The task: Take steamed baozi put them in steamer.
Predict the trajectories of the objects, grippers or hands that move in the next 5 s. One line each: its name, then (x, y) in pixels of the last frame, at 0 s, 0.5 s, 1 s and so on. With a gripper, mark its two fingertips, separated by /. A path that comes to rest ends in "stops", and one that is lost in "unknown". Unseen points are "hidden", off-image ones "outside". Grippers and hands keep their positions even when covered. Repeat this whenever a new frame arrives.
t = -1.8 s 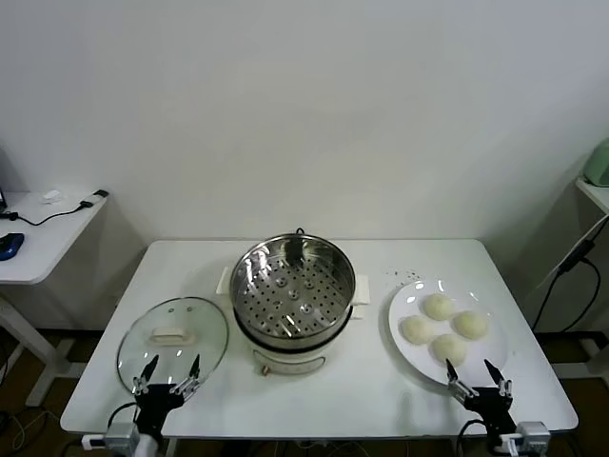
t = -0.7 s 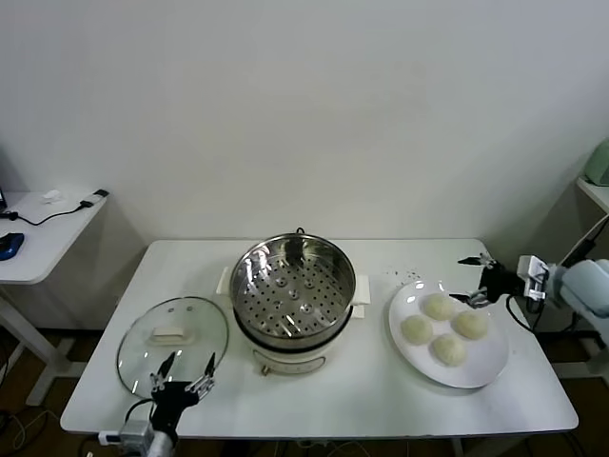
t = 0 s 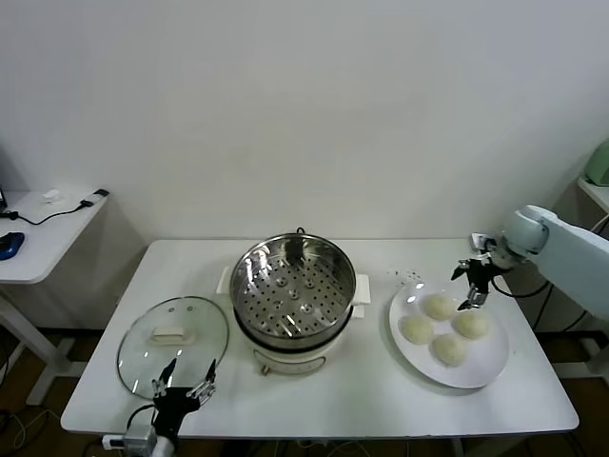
white baozi: (439, 307) (438, 302) (437, 297) (427, 279) (366, 240) (315, 254) (302, 263) stops
robot's left gripper: (175, 361)/(213, 361) (173, 361)/(211, 361) (173, 361)/(212, 361) (175, 358)/(214, 358) (178, 353)/(216, 354) stops
robot's right gripper: (453, 284)/(457, 313) (442, 292)/(446, 320) (437, 298)/(439, 317) (423, 256)/(430, 276) (329, 228)/(350, 246) (302, 253)/(325, 261) (291, 260)/(312, 268) (283, 254)/(315, 268) (340, 215)/(369, 240) (420, 263)/(434, 297) (430, 300)/(437, 333)

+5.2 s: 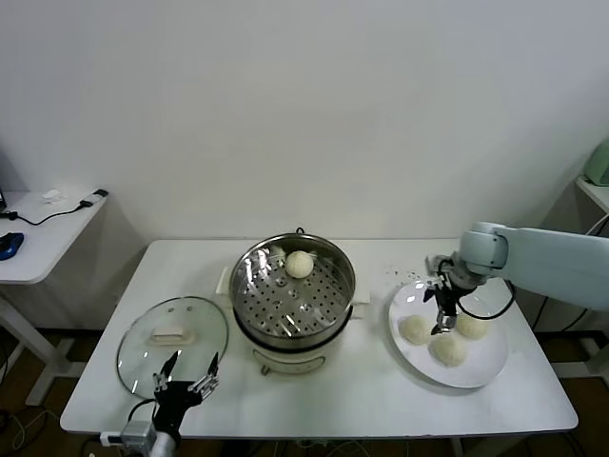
white baozi: (417, 329) (417, 329) (416, 314) (346, 250) (283, 261) (268, 273) (265, 282) (262, 290) stops
robot's left gripper: (176, 354)/(215, 354) (175, 354)/(215, 354) (177, 353)/(216, 354) (177, 345)/(217, 346) stops
robot's right gripper: (426, 306)/(431, 338) (419, 317)/(422, 344) (419, 293)/(422, 318) (341, 227)/(343, 253) (279, 255)/(279, 281) (270, 274)/(269, 299) (270, 269)/(270, 302) (360, 240)/(368, 274) (441, 299)/(451, 334) (449, 328)/(456, 362) (451, 334)/(456, 367)

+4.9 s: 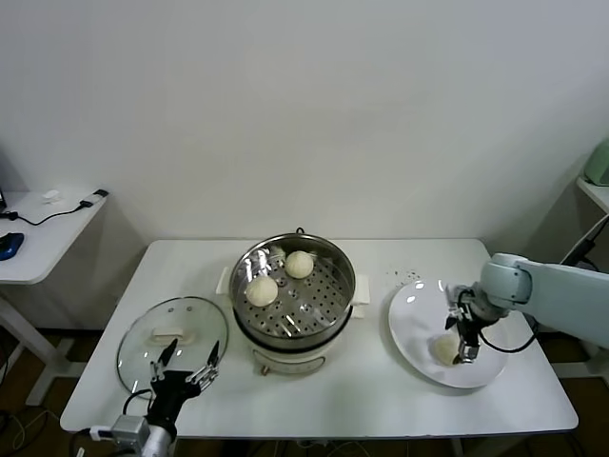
white baozi: (449, 349) (449, 348) (425, 289) (360, 267) (315, 281) (303, 301) (291, 321) stops
robot's left gripper: (176, 342)/(216, 343) (177, 341)/(217, 343) (177, 341)/(218, 343) (180, 342)/(221, 345) (179, 345)/(220, 347) (179, 346)/(220, 348) (178, 347)/(219, 349) (178, 345)/(219, 348) (176, 355)/(218, 356) (178, 360)/(219, 362) (178, 361)/(219, 363)
robot's right gripper: (450, 332)/(456, 367) (452, 337)/(457, 364) (435, 285)/(443, 311) (334, 243)/(358, 265) (288, 294)/(318, 302) (279, 317)/(310, 321) (283, 300)/(322, 310) (396, 238)/(426, 266) (470, 286)/(487, 320) (476, 308)/(486, 341) (471, 314)/(478, 341)

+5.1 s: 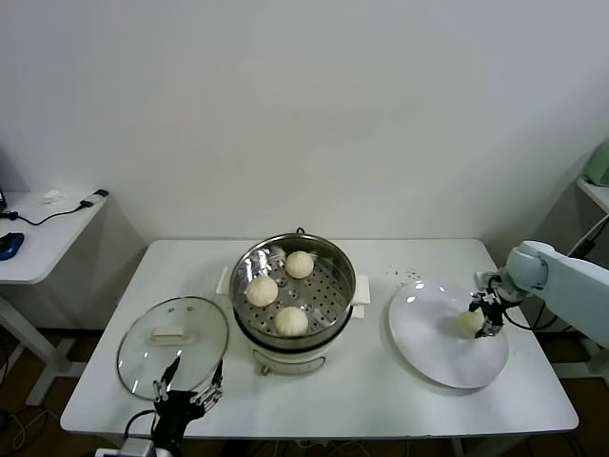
white baozi: (471, 325) (422, 273) (382, 249) (356, 268) (331, 288) (325, 293) stops
robot's left gripper: (178, 360)/(219, 362) (179, 356)/(221, 359) (181, 351)/(222, 353) (181, 353)/(222, 355) (181, 354)/(223, 356) (179, 352)/(221, 354) (179, 344)/(222, 346) (172, 336)/(214, 338) (157, 334)/(201, 336) (127, 329)/(173, 338) (133, 336)/(157, 353)
robot's right gripper: (472, 315)/(478, 339) (448, 270)/(453, 294) (361, 234)/(365, 260) (332, 267)/(335, 292) (331, 281)/(334, 307) (325, 266)/(328, 300) (331, 192)/(322, 226) (409, 172)/(381, 194) (462, 255)/(428, 262) (475, 319)/(440, 320) (472, 339)/(436, 339)

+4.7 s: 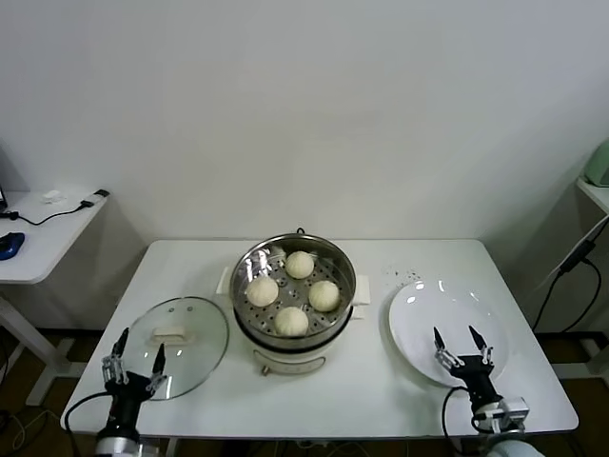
glass lid with cream handle: (172, 347) (172, 347) (172, 347) (172, 347) (168, 344) (157, 329) (170, 299) (227, 283) (277, 280) (296, 281) (294, 285)
robot's left gripper: (125, 330)/(163, 344) (143, 336)/(162, 353) (150, 321)/(162, 339) (157, 319)/(165, 334) (163, 323)/(165, 328) (146, 312)/(147, 313) (140, 268)/(142, 270) (218, 252)/(219, 254) (278, 244)/(279, 247) (290, 253)/(290, 256) (286, 256)/(286, 258)
robot's right gripper: (473, 329)/(438, 329) (474, 342)/(437, 340) (476, 345)/(439, 343) (471, 342)/(434, 341) (467, 339)/(431, 338) (470, 336)/(433, 334) (467, 331)/(430, 331) (463, 336)/(426, 338) (468, 342)/(430, 343) (470, 338)/(432, 337) (473, 334)/(434, 333)

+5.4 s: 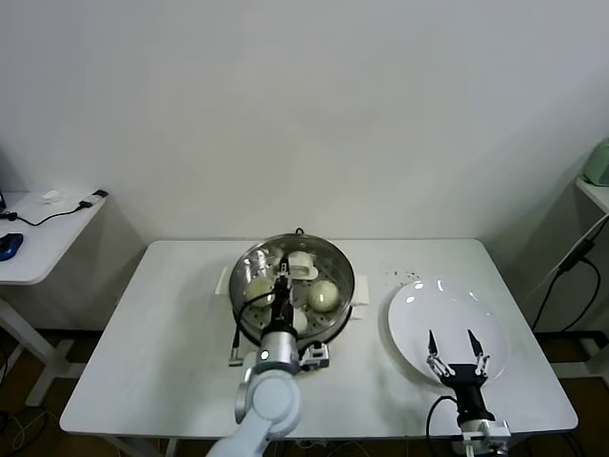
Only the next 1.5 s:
robot's left gripper: (283, 257)/(283, 260) (286, 254)/(292, 272) (233, 251)/(270, 273) (142, 293)/(185, 295)

